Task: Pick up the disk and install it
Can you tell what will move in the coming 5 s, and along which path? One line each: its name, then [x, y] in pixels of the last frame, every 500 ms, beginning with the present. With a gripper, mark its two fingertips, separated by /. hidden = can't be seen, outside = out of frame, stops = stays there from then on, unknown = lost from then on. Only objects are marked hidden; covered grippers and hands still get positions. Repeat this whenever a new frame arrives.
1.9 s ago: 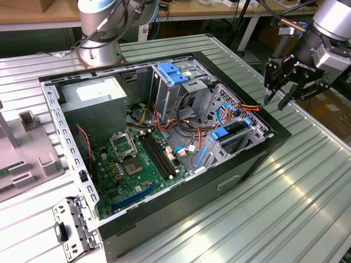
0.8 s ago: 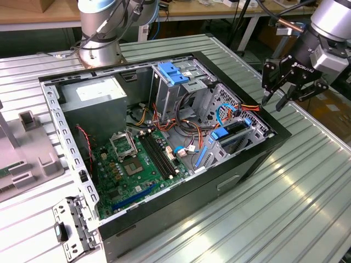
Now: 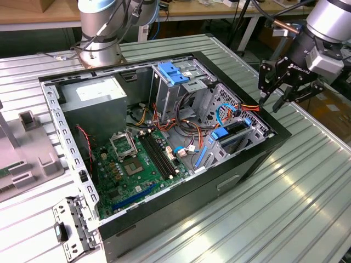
gripper: [262, 103]/[275, 108] [261, 107]/[268, 109] [262, 108]/[265, 109] [262, 108]/[265, 109] [262, 108]/[266, 109] [263, 107]/[266, 108] [263, 107]/[266, 108] [262, 108]/[265, 108] [262, 108]/[265, 109] [260, 108]/[263, 109] [258, 109]/[261, 110]

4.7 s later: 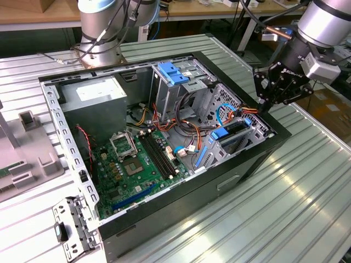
black SATA power cable connector: [259, 111] [257, 112] [255, 114] [253, 115] [251, 115] [250, 116] [247, 117] [245, 118] [243, 119] stops
gripper: [259, 108]/[263, 109] [258, 109]/[261, 110] [256, 110]/[259, 111] [254, 111]/[257, 112] [253, 112]/[256, 113] [250, 113]/[253, 114] [248, 114]/[251, 115] [246, 115]/[249, 116] [244, 117]/[247, 118] stops

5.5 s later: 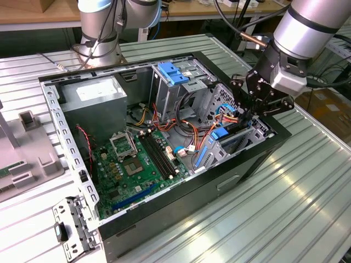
black SATA power cable connector: [240, 121] [239, 121] [239, 121] [239, 121] [238, 121] [238, 121] [237, 121] [235, 122] [233, 123] [232, 123] [230, 124]
gripper: [242, 119]/[245, 120] [241, 119]/[245, 120] [241, 119]/[245, 120] [241, 119]/[244, 120] [241, 119]/[244, 121] [240, 119]/[243, 121] [240, 119]/[243, 121] [239, 120]/[242, 122] [237, 120]/[240, 122] [235, 121]/[238, 123] [233, 122]/[236, 124]

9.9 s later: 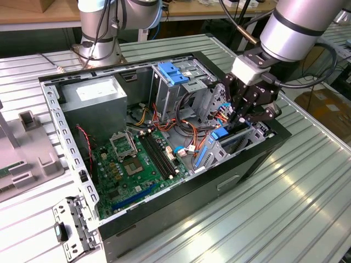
black SATA power cable connector: [229, 122] [231, 120] [233, 118] [234, 118] stops

